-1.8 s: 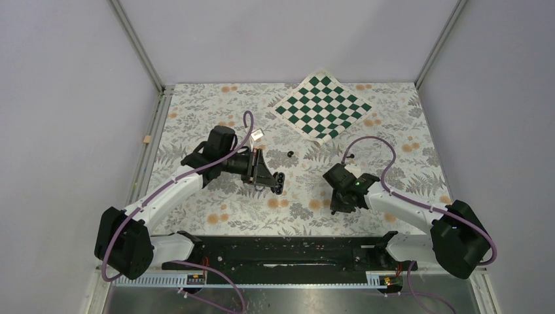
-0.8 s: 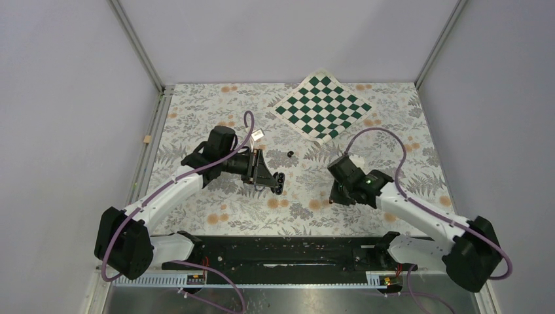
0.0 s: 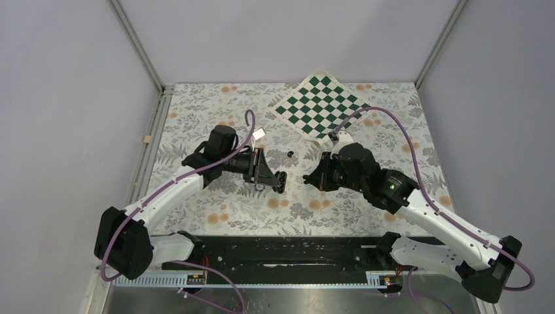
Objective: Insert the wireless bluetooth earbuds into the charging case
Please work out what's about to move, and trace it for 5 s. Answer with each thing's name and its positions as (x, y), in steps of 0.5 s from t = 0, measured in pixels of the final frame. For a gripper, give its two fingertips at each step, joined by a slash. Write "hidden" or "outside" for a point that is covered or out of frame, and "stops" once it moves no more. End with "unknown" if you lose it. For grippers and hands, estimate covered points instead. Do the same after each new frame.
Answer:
black charging case: (280, 181) (284, 177) (284, 173) (284, 173) (284, 173) (284, 173) (284, 173) (283, 180) (260, 174) stops
first black earbud: (306, 180) (296, 182) (291, 180) (289, 180) (288, 179) (286, 179) (286, 179) (284, 184) (261, 178) stops
robot's left gripper: (278, 184)/(280, 184) (282, 179)/(285, 178) (283, 175)/(286, 174) (283, 176)/(286, 174) (283, 176)/(286, 175) (283, 176)/(286, 174) (283, 176)/(286, 175) (281, 182)/(285, 181) (258, 176)/(261, 174) stops
robot's right gripper: (307, 179)/(307, 179) (298, 181)/(298, 181) (293, 179)/(293, 179) (291, 178)/(291, 178) (291, 177)/(291, 177) (289, 177)/(289, 177) (286, 176)/(291, 177) (298, 174)/(311, 175) (295, 168)/(306, 169) (283, 154)/(293, 154) (285, 152)/(293, 152)

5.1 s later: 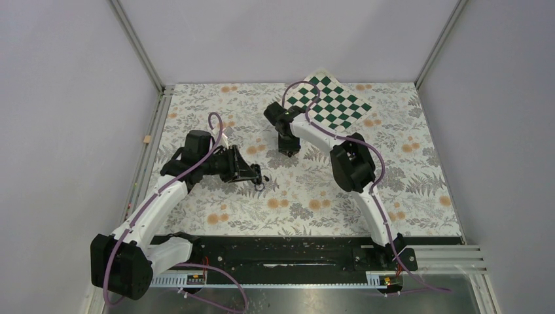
second black earbud: (290, 154) (290, 154) (292, 159) (294, 165) (294, 165) (295, 165) (307, 176) (319, 191) stops
robot's right gripper: (288, 154)/(294, 154) (290, 155)/(294, 155) (299, 164)/(299, 164) (325, 195)/(326, 195) (295, 156)/(302, 155) (292, 161)/(300, 160) (306, 176)/(312, 175) (314, 189)/(322, 189) (315, 189)/(328, 188) (326, 198)/(333, 199) (320, 195)/(327, 196)

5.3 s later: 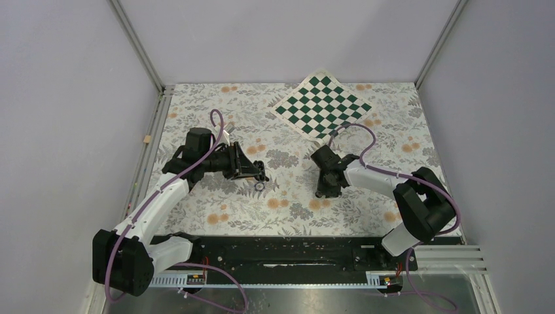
black charging case: (259, 171) (259, 171) (270, 181) (274, 183) (283, 187) (289, 186) stops
first black earbud: (260, 175) (260, 175) (271, 185) (274, 188) (283, 191) (288, 191) stops
second black earbud: (319, 195) (319, 193) (319, 188) (323, 191) (315, 181) (301, 181) (297, 182) stops
robot's left gripper: (258, 173)/(260, 171) (258, 173)/(260, 171) (268, 183)/(271, 181) (270, 184)/(273, 183) (282, 190)/(285, 189) (287, 188)/(290, 187) stops
robot's right gripper: (321, 195)/(326, 196) (322, 194)/(322, 194) (323, 189)/(323, 189) (328, 190)/(328, 190) (318, 180)/(318, 180) (304, 181)/(304, 181) stops

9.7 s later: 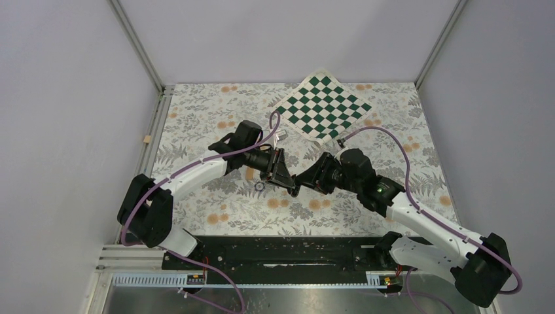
robot's right gripper: (296, 178)/(301, 182) (294, 177)/(299, 182) (293, 176)/(297, 180) (294, 174)/(297, 177) (304, 178)/(307, 179) (299, 177)/(303, 178) (297, 176)/(302, 176) (299, 176)/(305, 176) (301, 175)/(307, 176) (297, 178)/(305, 178) (302, 179)/(312, 179)

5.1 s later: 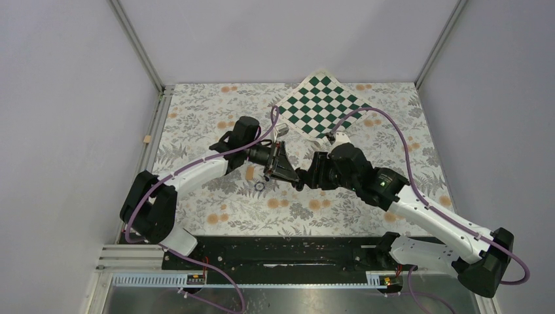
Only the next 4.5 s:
black charging case: (299, 180) (299, 180) (299, 179) (299, 179) (294, 182) (278, 180) (257, 174) (248, 172) stops
first black earbud: (298, 184) (298, 184) (298, 183) (298, 184) (293, 187) (278, 185) (258, 178) (250, 176) stops
second black earbud: (302, 175) (302, 175) (302, 175) (302, 175) (299, 192) (297, 206) hidden hidden hidden hidden
robot's left gripper: (297, 181)/(299, 179) (297, 180)/(299, 179) (297, 180)/(298, 178) (297, 180)/(299, 179) (296, 183)/(298, 181) (275, 185)/(278, 183) (252, 174)/(256, 172) (246, 173)/(249, 171) stops
robot's right gripper: (302, 179)/(312, 178) (299, 177)/(309, 176) (297, 176)/(307, 176) (303, 169)/(313, 169) (304, 169)/(315, 170) (315, 188)/(325, 189) (290, 210)/(297, 207) stops

